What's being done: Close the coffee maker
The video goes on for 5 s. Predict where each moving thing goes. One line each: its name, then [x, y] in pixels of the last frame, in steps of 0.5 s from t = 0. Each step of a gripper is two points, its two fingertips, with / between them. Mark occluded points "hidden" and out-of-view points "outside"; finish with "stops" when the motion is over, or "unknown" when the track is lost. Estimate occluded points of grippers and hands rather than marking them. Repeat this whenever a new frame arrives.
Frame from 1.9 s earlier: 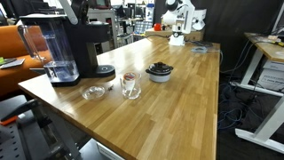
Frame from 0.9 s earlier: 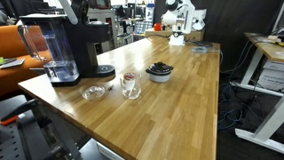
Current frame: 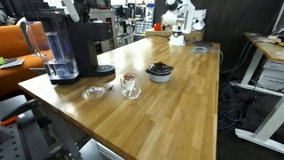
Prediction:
coffee maker lid with silver handle: [79, 6] [77, 8] [77, 8] [77, 8] [77, 8] [78, 8] [82, 9] [86, 11] [90, 16] [91, 18] [91, 18]
robot gripper: outside outside outside outside outside outside outside outside [99, 5]/[101, 4] [101, 10]/[103, 9] [102, 10]/[103, 10]

